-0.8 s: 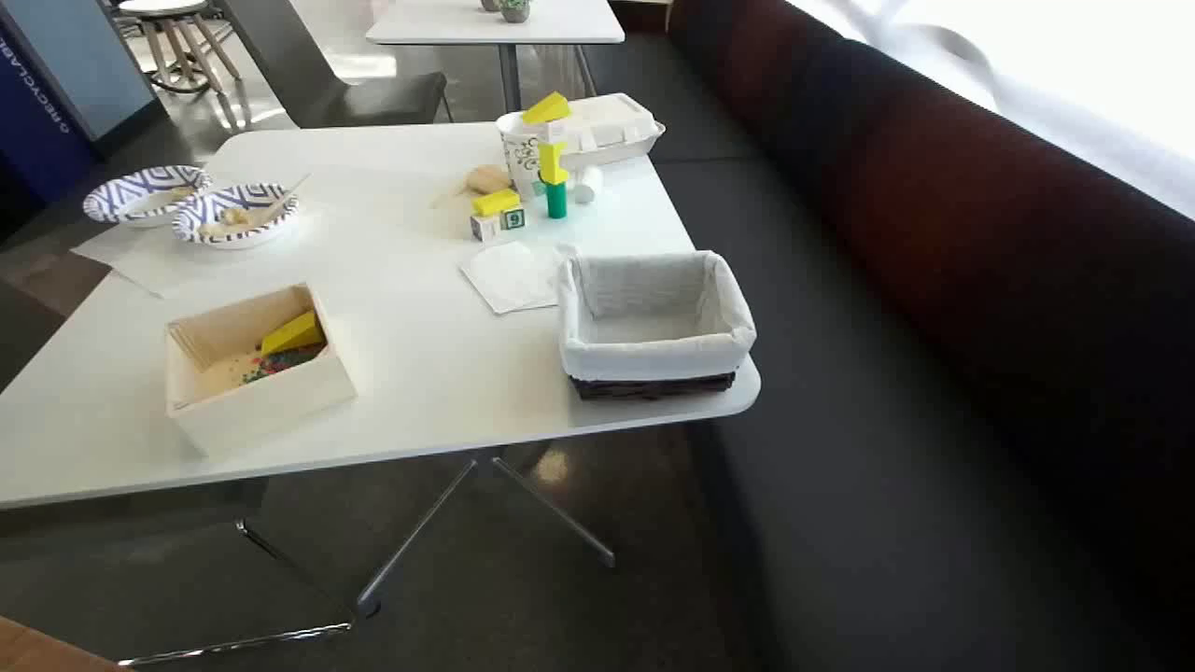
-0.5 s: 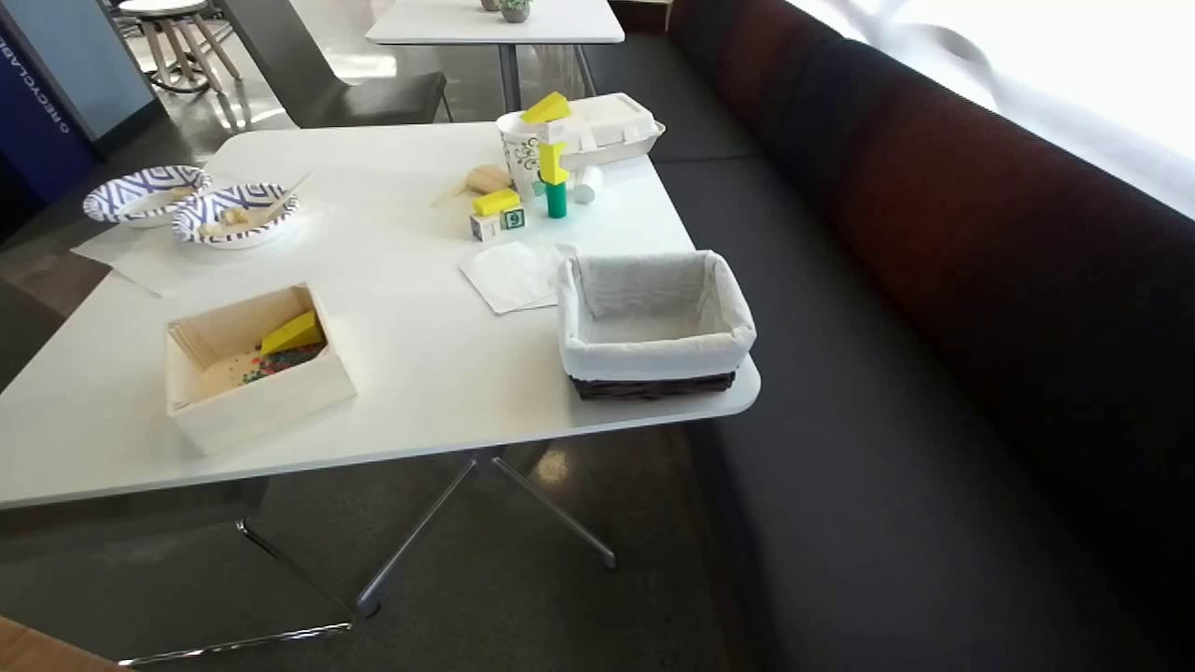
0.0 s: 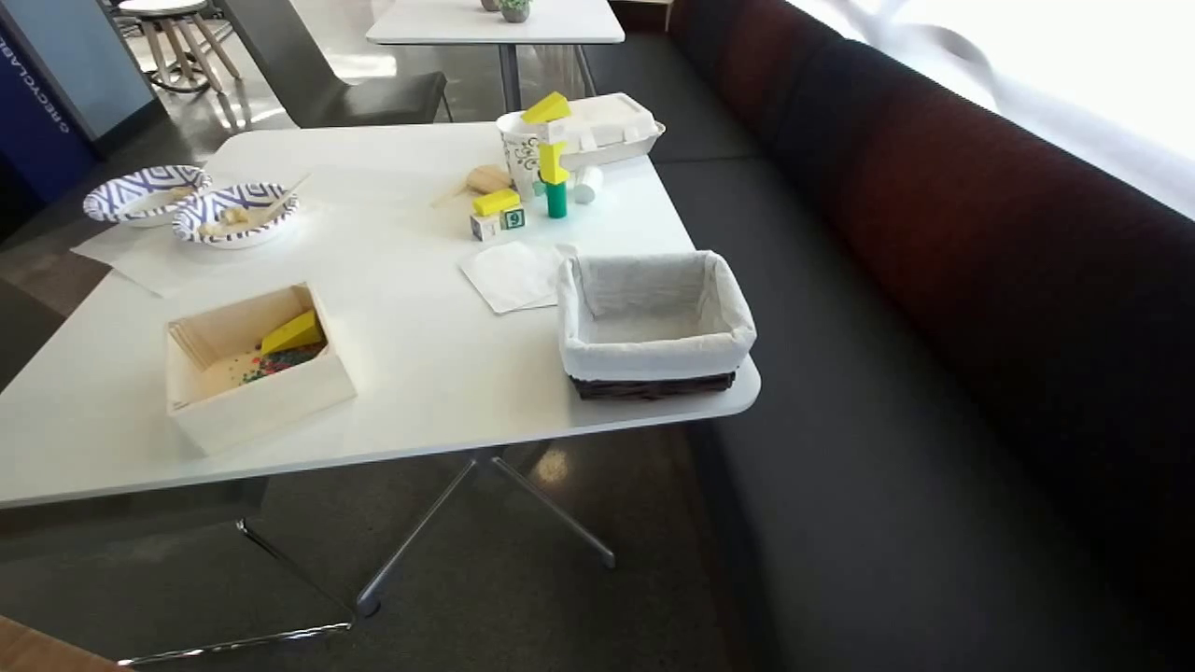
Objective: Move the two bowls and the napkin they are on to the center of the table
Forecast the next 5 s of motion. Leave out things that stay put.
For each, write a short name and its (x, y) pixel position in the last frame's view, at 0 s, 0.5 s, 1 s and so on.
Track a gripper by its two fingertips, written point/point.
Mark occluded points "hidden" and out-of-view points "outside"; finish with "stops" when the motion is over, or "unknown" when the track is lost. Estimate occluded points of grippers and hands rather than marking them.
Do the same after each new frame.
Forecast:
gripper: outside outside outside (94, 52)/outside (96, 44)/outside (101, 66)/outside (157, 119)/(68, 132) (216, 155)/(142, 170) (221, 155)/(148, 170) (225, 167)/(154, 182) (236, 179)/(178, 192)

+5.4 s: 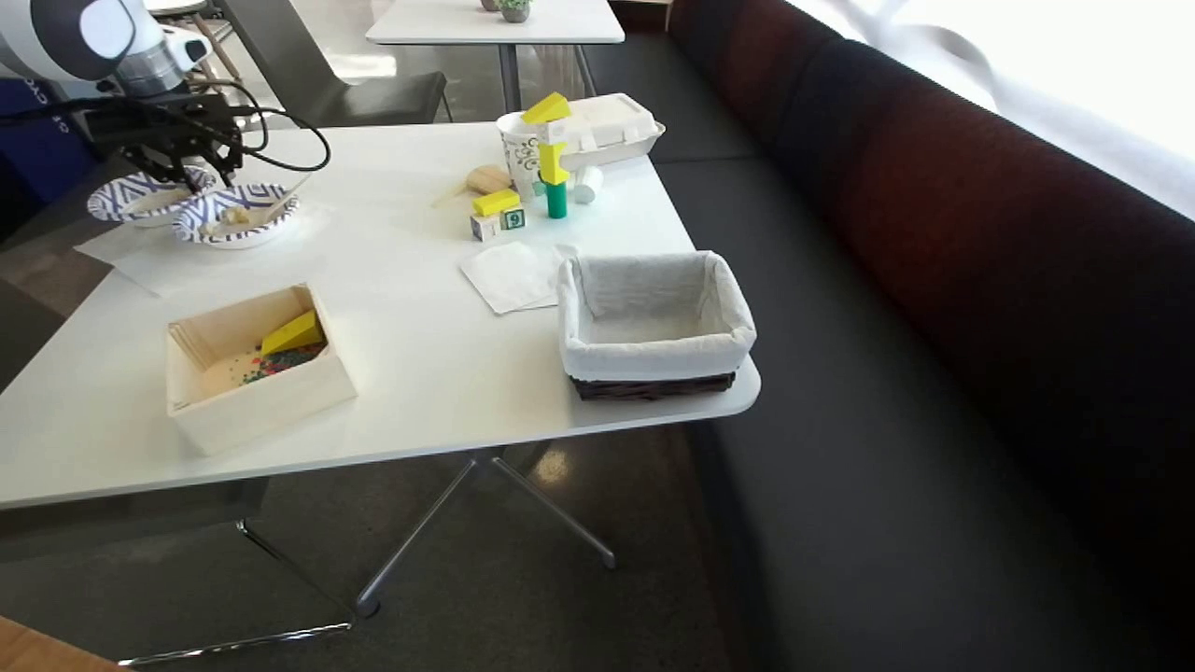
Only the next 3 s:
blue patterned paper bowl: (149, 196) (167, 194) (225, 192) (287, 191) (312, 189) stops
blue patterned paper bowl with food scraps: (237, 215) (255, 213) (298, 219) (344, 225) (362, 230) stops
white paper napkin: (202, 237) (226, 234) (268, 237) (311, 240) (332, 243) stops
gripper: (231, 190)/(201, 197) (228, 191)/(218, 193) (265, 193)/(261, 194) (332, 196)/(329, 196) (371, 200)/(349, 201) (354, 148)/(300, 150) (302, 102)/(233, 104)

